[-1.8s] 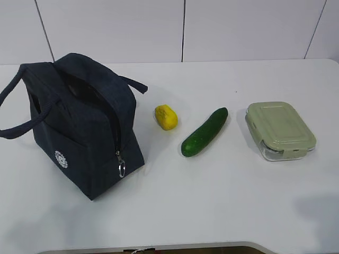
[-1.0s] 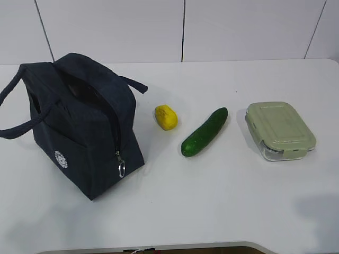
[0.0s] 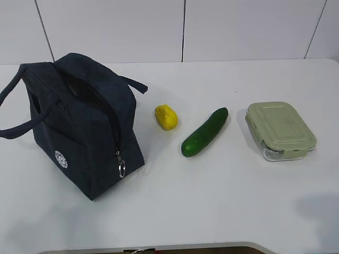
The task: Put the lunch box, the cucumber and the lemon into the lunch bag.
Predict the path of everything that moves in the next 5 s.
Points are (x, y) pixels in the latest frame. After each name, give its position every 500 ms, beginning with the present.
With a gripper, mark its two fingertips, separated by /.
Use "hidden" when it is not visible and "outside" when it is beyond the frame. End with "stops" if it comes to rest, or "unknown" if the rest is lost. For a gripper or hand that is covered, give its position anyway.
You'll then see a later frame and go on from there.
robot's right gripper: outside outside outside outside (337, 69)/outside (313, 77)/(338, 77) (306, 101)/(322, 103) (316, 87)/(327, 95) (306, 101)/(314, 110) (300, 108)/(308, 117) (298, 109)/(305, 119)

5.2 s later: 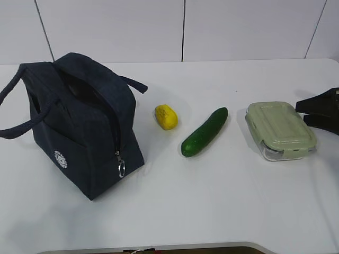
green-lidded glass lunch box: (280, 131) (280, 131) (280, 131) (280, 131) (280, 131) (280, 131) (272, 132) (266, 132) stops
robot's right gripper: (298, 109)/(305, 120) (295, 114)/(301, 126) (295, 113)/(301, 127) (292, 114)/(299, 128) (292, 113)/(299, 127) (291, 110)/(298, 124) (284, 111)/(291, 125) (277, 112)/(284, 126) (275, 119)/(282, 132) stops

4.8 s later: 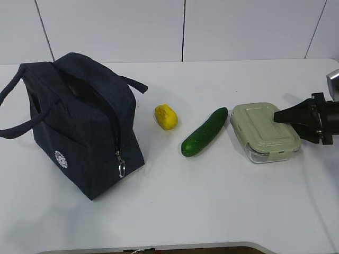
green-lidded glass lunch box: (266, 132) (266, 132) (269, 130) (274, 107) (279, 91) (282, 77) (284, 67) (285, 62) (269, 61) (241, 43) (211, 29)
robot's left gripper: outside outside outside outside outside outside outside outside/(9, 81) (12, 95)/(32, 75) (22, 96)/(41, 77) (32, 93)/(49, 74)
robot's right gripper: (276, 120)/(281, 130) (276, 120)/(281, 130) (279, 116)/(285, 126) (286, 92)/(291, 102) (290, 76)/(295, 87) (294, 62)/(299, 73) (297, 52)/(301, 65) (298, 47)/(302, 60) (282, 46)/(287, 58) (250, 13)/(255, 25) (220, 4)/(225, 16)

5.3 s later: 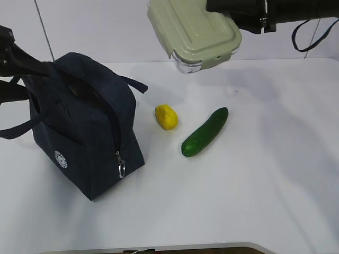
green-lidded glass lunch box: (194, 33) (177, 33) (159, 33) (130, 37) (110, 40) (104, 59) (102, 83) (101, 103) (101, 113) (101, 118) (100, 125)
navy lunch bag: (84, 124) (84, 124) (85, 124) (88, 123) (89, 121) (91, 121) (93, 121) (96, 122) (99, 122) (99, 121) (97, 120)
robot's left gripper: (31, 91)/(48, 72) (38, 98)/(54, 79) (47, 91)/(54, 81) (51, 87)/(53, 85) (55, 80)/(55, 80) stops
robot's right gripper: (205, 6)/(210, 18) (189, 5)/(194, 17) (172, 3)/(179, 16) (139, 10)/(151, 19) (123, 14)/(137, 18) (107, 54)/(122, 53) (99, 78)/(111, 66) (100, 93)/(107, 76) (99, 99)/(104, 80) (93, 103)/(96, 79) (93, 82)/(99, 57)

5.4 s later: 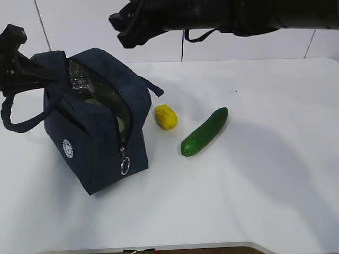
robot's right gripper: (117, 24)/(135, 7) (187, 24)/(212, 17) (195, 44)/(219, 38) (179, 46)/(203, 44) (187, 68)/(209, 66) (196, 76)/(217, 72) (196, 77)/(216, 71) (198, 78)/(216, 67) stops

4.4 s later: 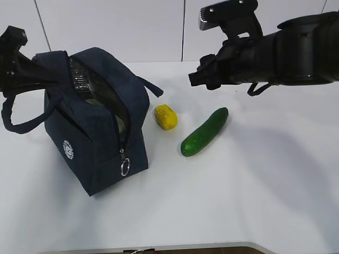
robot's right gripper: (197, 76)/(217, 68) (197, 75)/(217, 68) (198, 74)/(218, 67) (200, 65)/(221, 59) (200, 65)/(221, 59) (201, 66)/(221, 58) (201, 66)/(221, 58) (201, 66)/(221, 58) (201, 66)/(221, 58) (200, 62)/(220, 54) (176, 69)/(196, 64)

